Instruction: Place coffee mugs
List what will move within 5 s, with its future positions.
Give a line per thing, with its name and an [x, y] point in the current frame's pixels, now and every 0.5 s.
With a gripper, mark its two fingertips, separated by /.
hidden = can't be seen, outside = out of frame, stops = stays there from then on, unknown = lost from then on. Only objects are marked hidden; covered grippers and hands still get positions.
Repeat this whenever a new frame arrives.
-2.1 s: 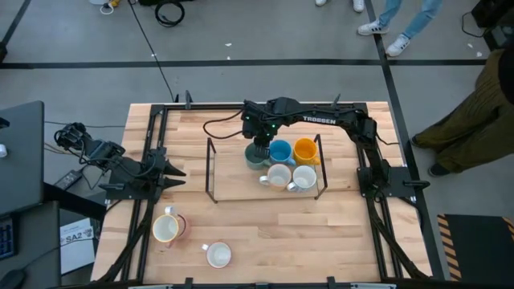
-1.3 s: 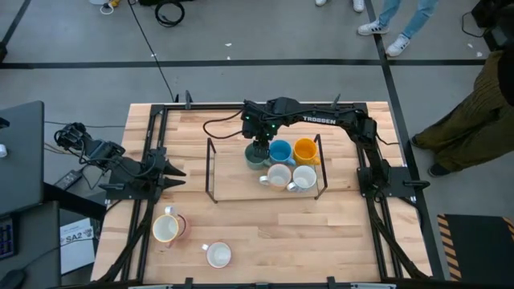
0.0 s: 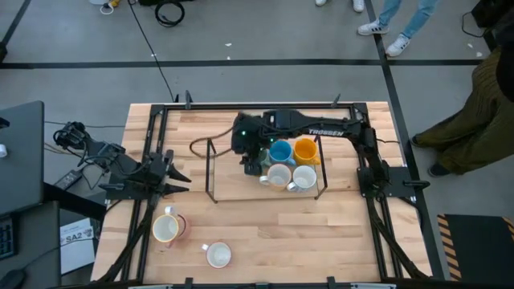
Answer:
pale yellow mug with white handle: [166, 227] [166, 227] [166, 227] [166, 227] [166, 227] hidden hidden hidden hidden [224, 222] [240, 224]
robot's left gripper: [192, 182]/[190, 190] [192, 183]/[190, 191] [197, 208]/[193, 216] [178, 216]/[174, 224] [176, 212]/[172, 220] [179, 214]/[175, 222] [177, 217]/[176, 219] [176, 218]/[175, 220] [181, 221]/[181, 223] [216, 213]/[217, 214] [238, 214]/[239, 216]
robot's right gripper: [241, 163]/[241, 154] [223, 207]/[221, 196] [229, 234]/[226, 222] [230, 237]/[227, 225] [230, 237]/[227, 225] [230, 237]/[227, 225] [230, 237]/[227, 225] [230, 237]/[227, 225] [245, 241]/[241, 229] [273, 240]/[269, 228] [291, 241]/[286, 230]

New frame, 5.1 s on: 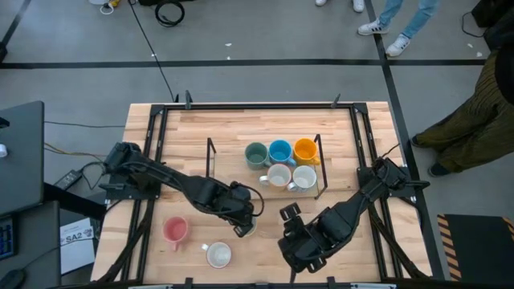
robot's left gripper: [239, 214]/[240, 215] [242, 212]/[243, 213] [243, 211]/[244, 213] [243, 210]/[246, 215] [241, 206]/[244, 212] [204, 210]/[205, 218] [184, 224]/[184, 233] [192, 226]/[193, 234] [206, 232]/[205, 239] stops
robot's right gripper: [292, 243]/[287, 232] [292, 248]/[287, 236] [291, 249]/[286, 237] [290, 250]/[285, 238] [279, 258]/[274, 246] [246, 241]/[246, 228] [239, 233]/[241, 221] stops

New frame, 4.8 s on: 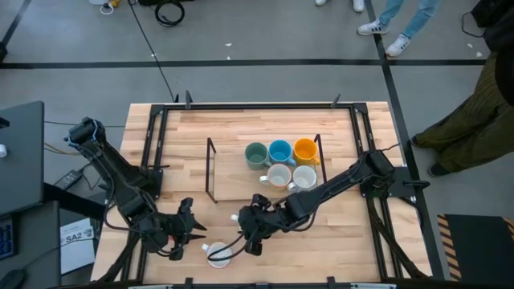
pale yellow mug with white handle: [249, 221] [249, 221] [249, 221] [248, 222] [246, 219] [243, 194] [243, 182] [247, 180] [250, 180] [251, 176] [251, 176]
robot's right gripper: [238, 231]/[240, 220] [240, 229]/[242, 219] [243, 233]/[245, 226] [247, 234]/[247, 233] [246, 232]/[246, 231] [245, 207]/[245, 206] [245, 195]/[245, 194] [251, 189]/[251, 188] [255, 195]/[255, 194] [254, 188]/[253, 186] [255, 188]/[254, 186]

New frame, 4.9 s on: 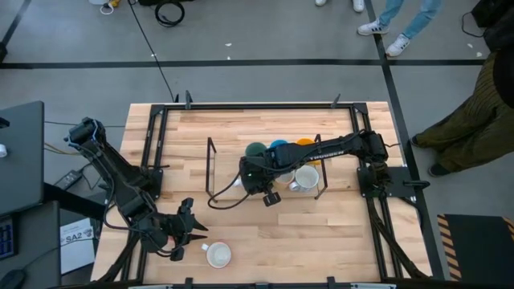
robot's right gripper: [255, 188]/[254, 186] [255, 188]/[254, 186] [254, 191]/[251, 185] [264, 190]/[263, 183] [272, 184]/[274, 178] [276, 185]/[278, 179] [277, 183]/[277, 182] [280, 186]/[280, 185] [280, 189]/[281, 186] [278, 186]/[279, 181] [247, 187]/[247, 181]

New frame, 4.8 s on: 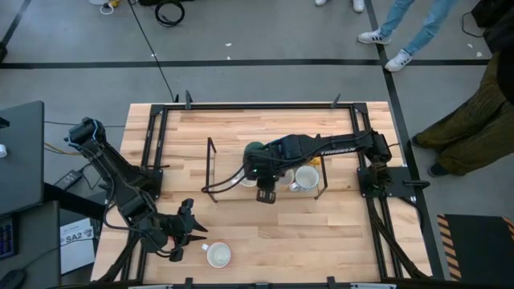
robot's left gripper: [208, 232]/[207, 238] [208, 232]/[207, 239] [208, 232]/[207, 239] [208, 232]/[207, 239] [208, 232]/[207, 239] [208, 232]/[207, 239] [208, 232]/[207, 239] [208, 232]/[207, 239] [196, 222]/[195, 229] [180, 205]/[179, 211] [181, 213]/[179, 219]
robot's right gripper: [261, 185]/[262, 180] [243, 189]/[244, 183] [243, 186]/[243, 181] [247, 188]/[247, 183] [247, 186]/[247, 186] [253, 186]/[253, 185] [255, 191]/[255, 188] [253, 191]/[253, 186] [255, 188]/[255, 183] [262, 207]/[261, 201] [263, 212]/[262, 206]

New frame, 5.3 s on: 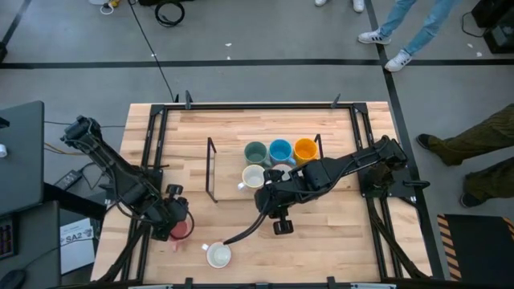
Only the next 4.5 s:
pink mug: [177, 230] [177, 230] [180, 230] [187, 239] [210, 203] [226, 158] [229, 150] [230, 152] stops
robot's left gripper: [182, 215]/[180, 221] [183, 216]/[181, 222] [183, 217]/[182, 220] [184, 228]/[184, 230] [207, 193]/[207, 194] [220, 143]/[220, 144] [222, 139]/[223, 140] [223, 141]/[224, 142] [222, 144]/[223, 145] [222, 144]/[224, 146]
robot's right gripper: [263, 212]/[262, 206] [263, 212]/[262, 206] [263, 212]/[262, 206] [271, 202]/[271, 196] [280, 201]/[279, 195] [285, 205]/[284, 199] [287, 209]/[286, 202] stops

